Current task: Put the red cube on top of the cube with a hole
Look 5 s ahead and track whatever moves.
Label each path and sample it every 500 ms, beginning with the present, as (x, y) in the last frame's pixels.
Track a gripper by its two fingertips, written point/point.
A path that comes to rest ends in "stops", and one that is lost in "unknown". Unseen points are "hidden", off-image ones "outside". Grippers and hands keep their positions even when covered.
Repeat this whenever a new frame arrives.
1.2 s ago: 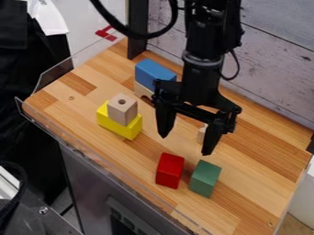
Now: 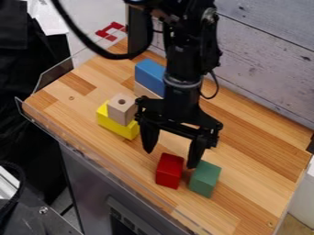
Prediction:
red cube: (170, 170) (169, 170) (169, 171) (177, 132) (193, 66) (165, 72) (136, 77) (125, 83) (125, 89) stops
black robot gripper: (149, 152)/(191, 167) (150, 160)/(187, 172) (152, 167)/(184, 177) (162, 129)/(191, 139) (178, 61)/(206, 73) (149, 67)/(176, 78) (120, 73)/(146, 83) (109, 79)/(133, 88) (109, 85)/(132, 94) (108, 87)/(134, 96) (100, 66)/(136, 79)

